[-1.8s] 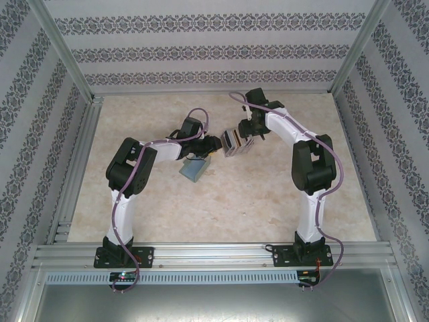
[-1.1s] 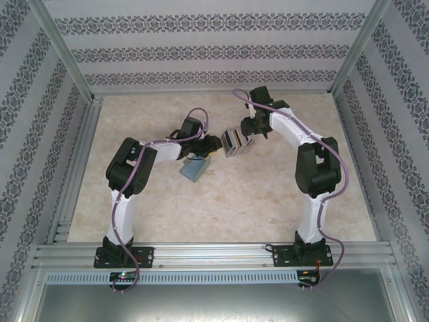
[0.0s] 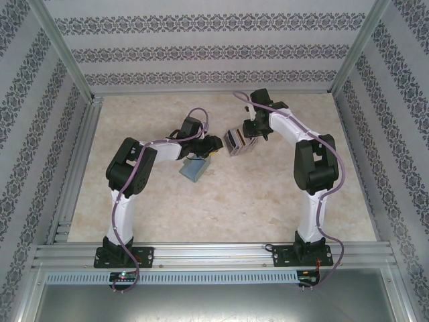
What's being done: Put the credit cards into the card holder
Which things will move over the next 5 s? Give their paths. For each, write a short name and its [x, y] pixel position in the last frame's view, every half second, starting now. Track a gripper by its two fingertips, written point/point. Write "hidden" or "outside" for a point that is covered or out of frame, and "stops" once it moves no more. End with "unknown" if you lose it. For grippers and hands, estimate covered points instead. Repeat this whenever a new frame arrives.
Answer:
robot's right gripper: [249, 133]/[257, 132] [251, 132]/[260, 131] [253, 130]/[259, 129] [255, 129]/[255, 129] [254, 128]/[257, 128] [250, 131]/[261, 129] [245, 135]/[262, 129] [248, 136]/[264, 130] [253, 131]/[265, 128] [253, 131]/[258, 130] [256, 130]/[256, 130]

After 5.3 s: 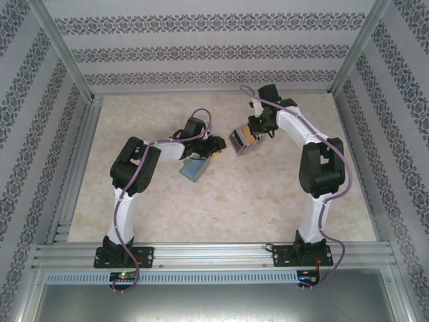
orange credit card: [249, 135] [250, 130] [251, 125] [248, 123] [244, 120] [241, 118] [237, 121] [218, 134] [196, 154] [205, 165] [214, 170]
green card holder with blue sleeves: [195, 168] [195, 168] [195, 168] [195, 168] [195, 168] [195, 168] [195, 168] [195, 168] [195, 168] [200, 171] [205, 173]
robot's left gripper: [221, 151]/[226, 147] [222, 149]/[227, 146] [227, 141]/[233, 136] [233, 130]/[237, 125] [236, 122]/[239, 117] [239, 118]/[239, 117] [238, 121]/[239, 118] [199, 132]/[204, 128] [180, 148]/[186, 144] [183, 152]/[189, 148] [190, 165]/[196, 162]
robot's right gripper: [255, 130]/[255, 130] [255, 125]/[256, 125] [256, 123]/[257, 123] [252, 117]/[252, 117] [248, 117]/[248, 117] [247, 117]/[249, 121] [245, 120]/[245, 120] [216, 136]/[217, 136] [194, 156]/[195, 156] [208, 169]/[209, 169] [219, 169]/[219, 169]

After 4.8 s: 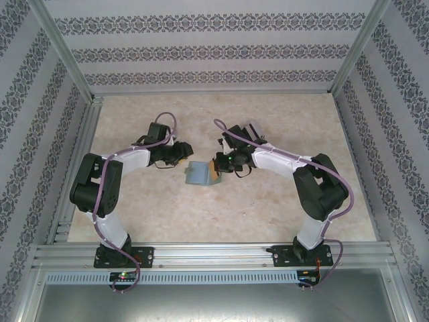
orange credit card: [214, 170] [213, 171] [212, 172] [212, 171] [210, 170] [207, 170] [208, 172] [209, 175] [207, 178] stops
green card holder with blue sleeves: [203, 173] [207, 173] [210, 174] [210, 173] [210, 173] [210, 173] [211, 174] [211, 176] [213, 178] stops
robot's left gripper: [187, 157]/[193, 153] [189, 175]/[194, 172] stops
robot's right gripper: [216, 168]/[217, 168] [216, 171]/[216, 171] [217, 172]/[217, 172] [216, 171]/[217, 171] [214, 170]/[214, 171] [210, 171]/[211, 171] [213, 173]/[213, 173] [211, 175]/[211, 175] [209, 182]/[216, 181] [213, 177]/[218, 176] [215, 181]/[216, 181]

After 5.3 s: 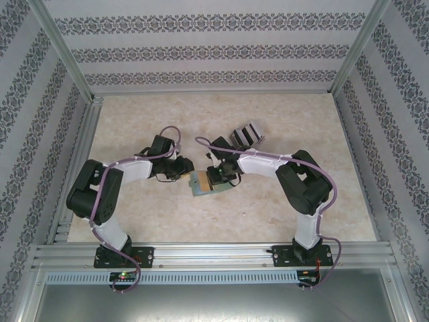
robot's left gripper: [190, 172]/[194, 170] [193, 176]/[201, 176] [190, 175]/[201, 177] [191, 177]/[201, 180] [196, 177]/[196, 177] [201, 168]/[201, 168] stops
robot's right gripper: [213, 181]/[214, 181] [215, 180]/[215, 180] [214, 180]/[214, 180] [214, 180]/[215, 180] [214, 180]/[215, 180] [212, 180]/[214, 180] [212, 178]/[217, 179] [206, 175]/[214, 176] [205, 178]/[214, 178] [204, 179]/[213, 178] [209, 177]/[217, 177]

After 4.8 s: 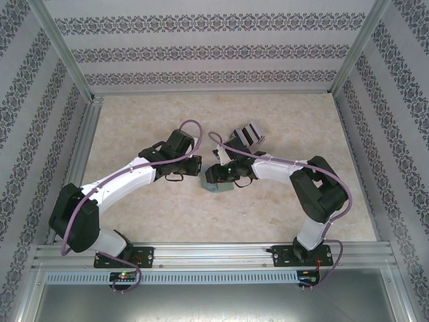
green card holder with blue sleeves: [217, 179] [216, 179] [215, 179] [214, 179] [212, 180] [209, 180] [207, 180] stops
robot's left gripper: [199, 166]/[199, 166] [198, 166]/[199, 166] [197, 167]/[197, 167] [196, 168]/[196, 168] [189, 178]/[190, 178] [191, 177]/[191, 178] [187, 185]/[187, 185] stops
robot's right gripper: [207, 179]/[216, 178] [209, 178]/[218, 178] [215, 175]/[226, 173] [217, 175]/[228, 172] [215, 179]/[226, 177] [210, 180]/[220, 178] [201, 179]/[210, 178] [189, 179]/[197, 179] [209, 165]/[219, 165] [210, 178]/[221, 177] [205, 180]/[215, 178]

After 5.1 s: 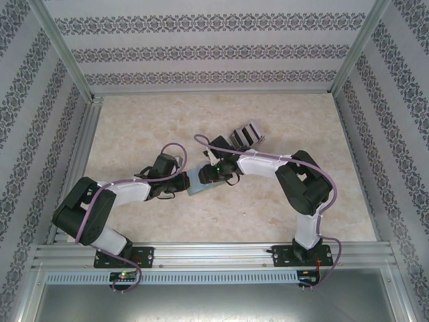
green card holder with blue sleeves: [206, 179] [206, 179] [205, 179] [204, 180] [202, 179] [199, 178] [197, 177] stops
robot's left gripper: [188, 183]/[189, 183] [188, 183]/[189, 183] [187, 183]/[188, 183] [187, 183]/[187, 183] [177, 184]/[184, 182] [161, 176]/[168, 174] [175, 156]/[182, 155] [203, 144]/[210, 142] [222, 141]/[229, 138] [231, 141]/[238, 138] [232, 142]/[239, 139]
robot's right gripper: [202, 180]/[213, 178] [192, 179]/[201, 179] [186, 180]/[194, 180] [199, 154]/[207, 156] [187, 182]/[195, 184] [187, 181]/[193, 182] [204, 151]/[211, 152] [249, 130]/[259, 131] [259, 124]/[270, 126] [249, 127]/[258, 129] [250, 127]/[257, 129]

